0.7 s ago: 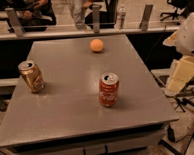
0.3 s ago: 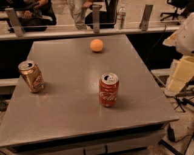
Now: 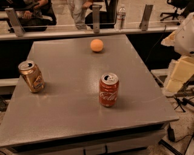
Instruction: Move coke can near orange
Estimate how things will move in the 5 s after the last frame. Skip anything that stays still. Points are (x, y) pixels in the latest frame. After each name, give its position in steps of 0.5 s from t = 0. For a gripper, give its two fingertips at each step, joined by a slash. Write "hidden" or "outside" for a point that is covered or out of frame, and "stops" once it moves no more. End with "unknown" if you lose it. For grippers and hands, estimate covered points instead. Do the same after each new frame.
red coke can: (109, 90) (109, 90) (109, 90) (109, 90) (109, 90) (109, 89) (110, 87) (110, 85) (112, 75) (113, 63) (109, 53)
robot gripper: (167, 94)/(162, 43) (146, 97)/(144, 47) (129, 102)/(128, 52) (117, 108)/(116, 57) (113, 110)/(111, 60) (111, 108)/(110, 62) (110, 100)/(109, 65) (109, 91)/(108, 68) (111, 78)/(110, 60) (112, 64)/(112, 48) (107, 53)/(109, 38)

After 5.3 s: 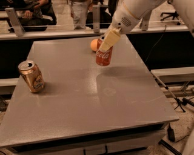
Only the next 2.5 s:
red coke can: (104, 50) (103, 49) (103, 49) (106, 47) (107, 47) (108, 47)
robot gripper: (102, 50)/(104, 36) (100, 48)/(102, 36) (100, 48)/(103, 37) (103, 46)/(105, 35) (104, 46)/(106, 35) (105, 46)/(107, 35)

